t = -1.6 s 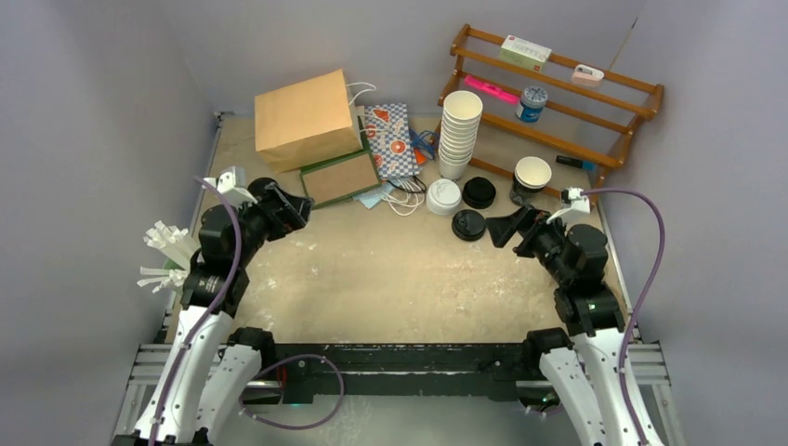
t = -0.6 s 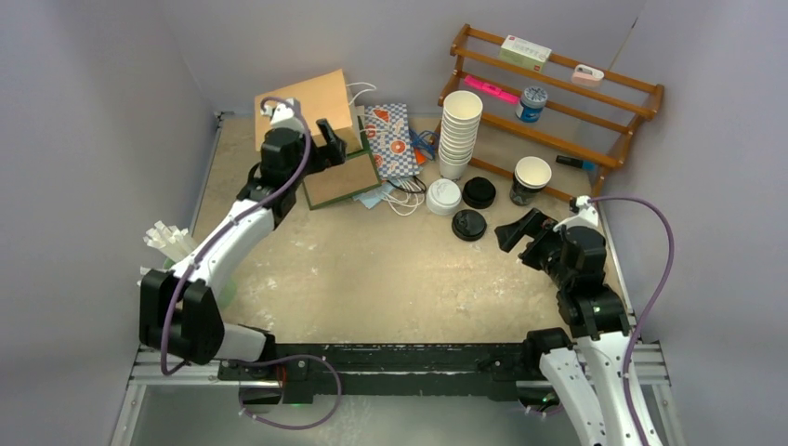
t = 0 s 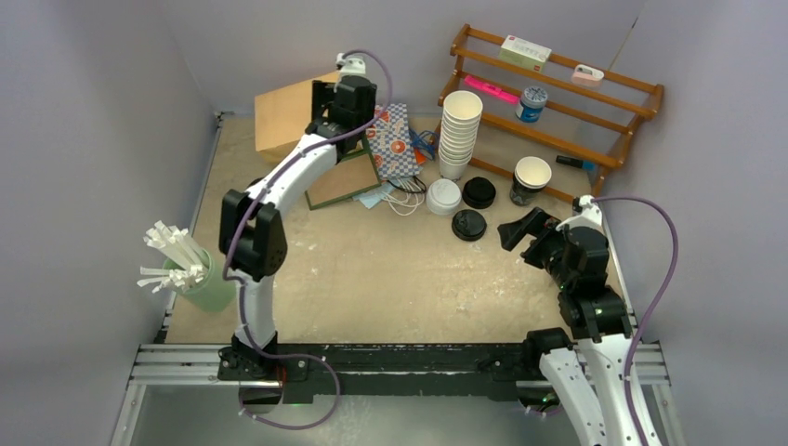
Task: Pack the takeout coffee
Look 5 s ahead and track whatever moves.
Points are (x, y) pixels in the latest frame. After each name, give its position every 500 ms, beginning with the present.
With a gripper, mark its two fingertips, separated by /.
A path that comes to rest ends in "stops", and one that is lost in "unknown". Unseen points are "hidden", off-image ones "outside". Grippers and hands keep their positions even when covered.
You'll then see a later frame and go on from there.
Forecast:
brown paper bag: (308, 121) (304, 120) (306, 116) (332, 99) (354, 68) (373, 125) (392, 186) (400, 214) (401, 218) (401, 223) (401, 229)
robot's left gripper: (320, 108)/(356, 110) (331, 112)/(357, 118) (341, 108)/(342, 108) (328, 61)/(329, 61) (303, 33)/(304, 33) (339, 170)/(341, 170) (362, 212)/(363, 212) (369, 215)/(370, 216) (370, 219)/(370, 220) (367, 218)/(368, 219) (366, 224)/(367, 226)
robot's right gripper: (501, 226)/(530, 239) (503, 225)/(533, 238) (503, 224)/(532, 237) (503, 220)/(534, 232) (501, 214)/(532, 223) (493, 210)/(522, 216) (476, 214)/(498, 218) (450, 209)/(474, 206) (439, 193)/(464, 187) (444, 192)/(444, 192) (450, 219)/(450, 219)

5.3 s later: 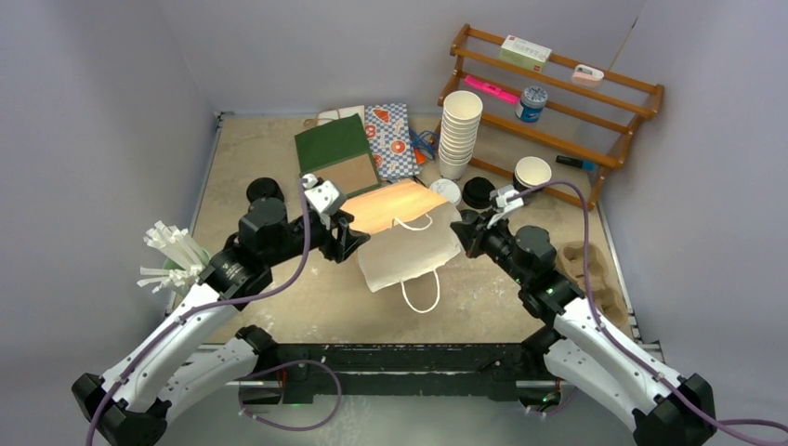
brown paper bag: (401, 233) (393, 230) (393, 228) (391, 223) (389, 219) (383, 213) (367, 206) (345, 201) stops
robot's left gripper: (356, 217)/(369, 234) (350, 188)/(373, 220) (362, 179)/(381, 205) (360, 173)/(384, 205) (360, 178)/(384, 204) (368, 185)/(369, 187) (340, 167)/(342, 168) (314, 159)/(316, 160) (293, 155)/(316, 155) (272, 145)/(305, 149) (321, 142)/(344, 155)
robot's right gripper: (451, 223)/(451, 223) (438, 202)/(438, 202) (435, 196)/(435, 196) (430, 187)/(430, 187) (430, 187)/(430, 187) (420, 181)/(436, 179) (414, 161)/(447, 158) (439, 166)/(476, 168) (492, 193)/(528, 207) (560, 222)/(583, 252) (586, 251)/(600, 283)

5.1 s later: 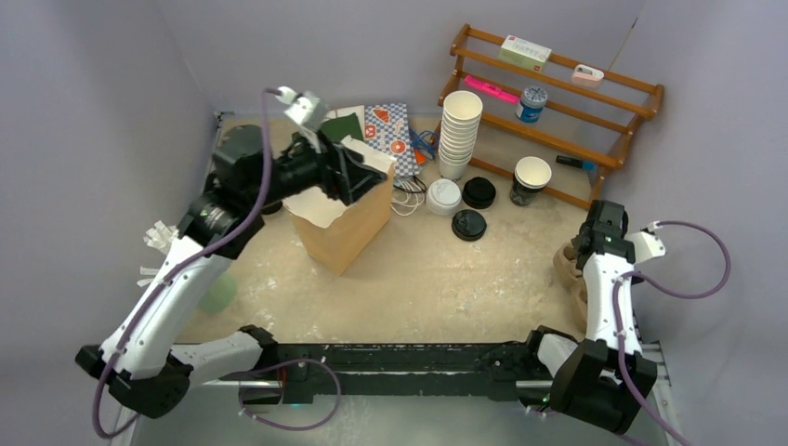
brown pulp cup carrier: (591, 286) (587, 282) (563, 268) (531, 259) (515, 257) stops
stack of pulp cup carriers: (591, 288) (587, 285) (563, 270) (531, 261) (515, 260) stops
robot's left gripper: (366, 157)/(386, 174) (430, 191)/(450, 214) (438, 197)/(456, 221) (425, 210)/(450, 233) (445, 213)/(464, 235) (445, 210)/(464, 233) (444, 212)/(463, 234) (436, 211)/(457, 231) (434, 210)/(455, 230) (442, 218)/(462, 237) (444, 217)/(463, 236)
robot's right gripper: (588, 255)/(602, 287) (579, 265)/(591, 292) (550, 258)/(566, 279) (499, 255)/(521, 269) (508, 245)/(528, 258) (513, 242)/(525, 250) (508, 243)/(525, 253) (511, 245)/(521, 252) (519, 236)/(526, 241) (504, 239)/(532, 256) (512, 248)/(524, 255)

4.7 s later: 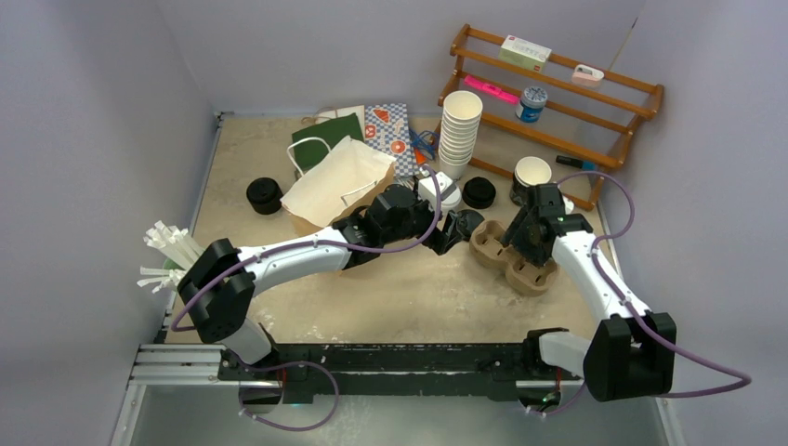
brown pulp cup carrier: (515, 255) (517, 254) (512, 244) (501, 234) (446, 258) (427, 281) (424, 288) (424, 288) (424, 282) (429, 235) (421, 163)
robot's left gripper: (444, 217)/(463, 236) (446, 214)/(465, 234) (446, 214)/(465, 234) (432, 195)/(452, 217) (377, 184)/(405, 204) (346, 185)/(378, 202) (314, 187)/(349, 199) (269, 182)/(306, 187) (257, 179)/(294, 184) (265, 177)/(301, 184) (276, 169)/(305, 175)
robot's right gripper: (506, 245)/(526, 257) (517, 246)/(526, 252) (522, 229)/(530, 235) (503, 227)/(511, 231) (433, 255)/(441, 254) (411, 272)/(442, 262) (411, 279)/(440, 269) (412, 288)/(435, 279) (416, 283)/(428, 279) (422, 236)/(433, 231) (425, 155)/(437, 152)

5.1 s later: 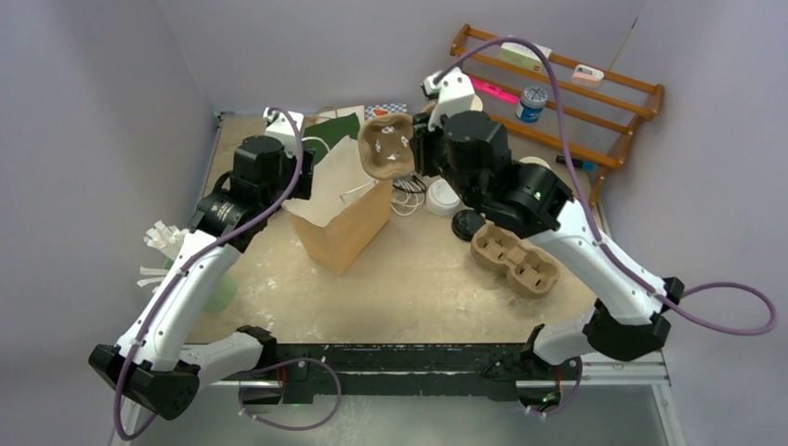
brown paper bag: (341, 206) (340, 207) (345, 206) (361, 213) (379, 227) (386, 234) stops
brown pulp cup carrier: (416, 140) (371, 129) (349, 143) (363, 171) (380, 190) (386, 204) (386, 215) (386, 226) (386, 232) stops
robot's left gripper: (279, 167)/(307, 174) (296, 177)/(308, 179) (310, 181)/(311, 181) (334, 191)/(335, 192) (348, 202)/(349, 203) (359, 212)/(359, 213) (353, 208)/(354, 208) (351, 204)/(352, 205) (357, 203)/(358, 203) stops
robot's right gripper: (412, 139)/(424, 135) (352, 133)/(361, 128) (351, 144)/(354, 141) (367, 169)/(369, 166) (383, 187)/(385, 185) (403, 202)/(408, 200) (395, 221)/(402, 217) (391, 228)/(398, 223) (389, 226)/(395, 220) (384, 224)/(390, 219) (381, 228)/(386, 222)

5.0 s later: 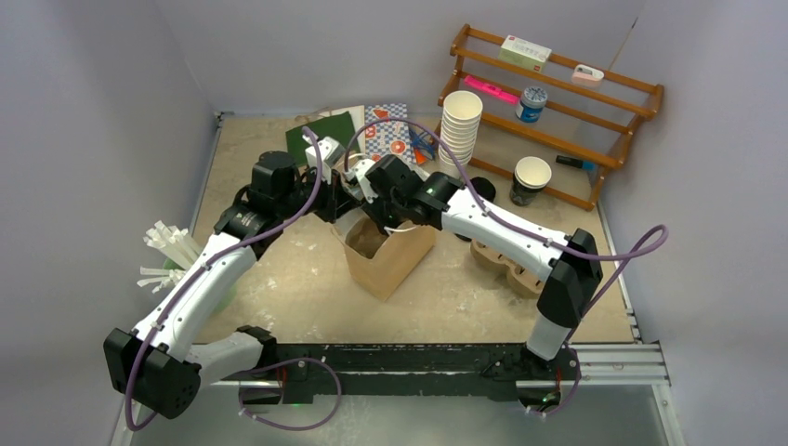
brown pulp cup carrier: (385, 235) (387, 243) (388, 246) (388, 248) (388, 248) stops
robot's left gripper: (359, 201)/(360, 202) (358, 201)/(359, 202) (357, 203)/(358, 203) (358, 203)/(359, 204) (357, 203)/(358, 204) (358, 205)/(359, 205) (355, 204)/(356, 205) (350, 194)/(360, 202) (332, 176)/(347, 183) (311, 162)/(342, 173) (337, 163)/(338, 163)
robot's right gripper: (382, 230)/(387, 224) (393, 245)/(398, 240) (396, 251)/(402, 246) (397, 254)/(403, 249) (400, 260)/(406, 256) (401, 264)/(406, 259) (401, 265)/(406, 260) (405, 268)/(410, 264) stops

